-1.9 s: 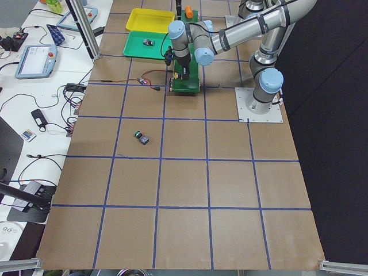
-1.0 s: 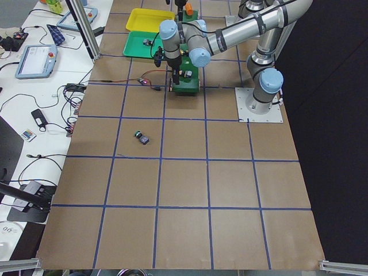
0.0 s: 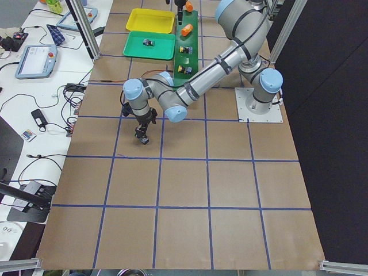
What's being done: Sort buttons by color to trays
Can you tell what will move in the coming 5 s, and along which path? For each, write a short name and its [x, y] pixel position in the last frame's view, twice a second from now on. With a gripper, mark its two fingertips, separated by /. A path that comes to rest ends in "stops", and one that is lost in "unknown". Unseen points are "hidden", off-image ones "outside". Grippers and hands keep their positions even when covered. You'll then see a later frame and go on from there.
green push button: [141, 137] [141, 137] [141, 137] [141, 137] [146, 132] [164, 103] [181, 75] [183, 74] stops
yellow push button: [185, 70] [185, 67] [185, 66] [185, 64] [185, 62] [185, 60] [185, 59] [185, 57] [185, 55] [185, 54] [185, 52]
orange cylinder: [187, 30] [187, 28] [187, 27] [187, 25] [187, 24] [187, 22] [187, 20] [188, 19] [188, 18] stops
robot's left gripper: [146, 136]/[155, 124] [145, 140]/[156, 128] [141, 141]/[153, 130] [138, 144]/[151, 134] [147, 137]/[152, 132] [163, 102]/[166, 96] [184, 78]/[184, 73] [191, 77]/[190, 72] [186, 79]/[185, 71] [178, 71]/[178, 60] [170, 47]/[171, 35]
robot's right gripper: [181, 26]/[181, 18] [180, 26]/[181, 18] [180, 26]/[181, 18] [181, 26]/[181, 18] [181, 26]/[181, 18] [181, 26]/[181, 19] [182, 27]/[182, 19] [183, 30]/[184, 22] [184, 32]/[185, 24] [184, 34]/[185, 26] [185, 36]/[185, 28]

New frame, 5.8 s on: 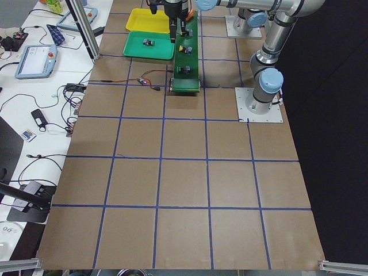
green push button: [184, 70] [184, 68] [183, 67] [183, 64] [183, 62] [184, 61] [184, 59] [184, 57] [184, 56] [184, 54] [184, 52]
yellow push button: [187, 33] [174, 27] [161, 22] [156, 20] [150, 18] [149, 20] stops
yellow push button: [185, 49] [185, 48] [185, 46] [185, 45] [185, 43] [186, 42] [186, 40] [186, 39] [186, 37] [186, 36] [186, 34]
orange cylinder: [189, 15] [189, 13] [189, 12] [188, 11] [188, 10] [187, 9] [187, 7] [187, 6] [186, 5] hidden hidden
robot's right gripper: [185, 36]/[185, 32] [180, 33]/[180, 30] [157, 24]/[158, 22] [147, 20]/[148, 18] [148, 20]/[148, 17] [149, 19]/[150, 14] [160, 8]/[161, 1] [179, 10]/[179, 3] [181, 13]/[181, 5] [184, 21]/[184, 13] [185, 25]/[185, 17]

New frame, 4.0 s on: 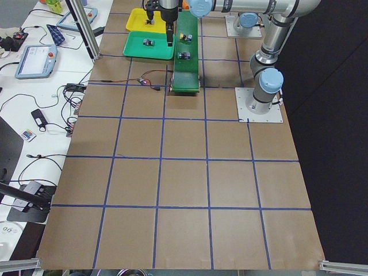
green push button: [184, 56] [184, 54] [184, 52] [184, 50] [185, 49] [185, 47] [185, 45] [185, 44] [185, 42] stops
yellow push button: [186, 37] [186, 36] [186, 34] [186, 33] [186, 31] [186, 30] [177, 24] [168, 22] [158, 25] [154, 26] [154, 26]
robot's right gripper: [181, 13]/[181, 5] [183, 21]/[184, 13] [185, 25]/[185, 17] [184, 33]/[185, 25] [184, 34]/[184, 27] [184, 32]/[184, 29] [179, 29]/[180, 26] [157, 19]/[158, 16] [153, 19]/[153, 16] [156, 12]/[158, 6] [175, 8]/[175, 1]

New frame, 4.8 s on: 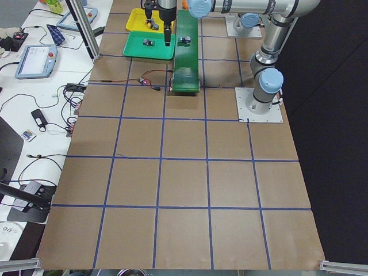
green push button: [185, 40] [185, 38] [185, 37] [185, 35] [185, 34] [185, 32] [185, 31] [185, 29] [185, 28] [183, 27] [172, 29]
robot's right gripper: [167, 7]/outside [181, 13]/[181, 6] [182, 16]/[182, 9] [182, 16]/[182, 9] [182, 16]/[182, 9] [183, 17]/[183, 10] [186, 22]/[186, 15] [187, 25]/[187, 18] [189, 29]/[188, 22] [189, 30]/[188, 25] [184, 27]/[184, 24]

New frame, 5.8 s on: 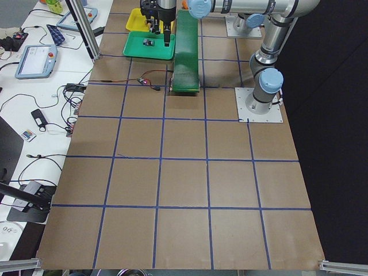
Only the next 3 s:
green push button: [155, 31] [155, 39] stops
robot's right gripper: [159, 35]/[159, 32] [158, 32]/[158, 25] [165, 5]/outside outside outside stops

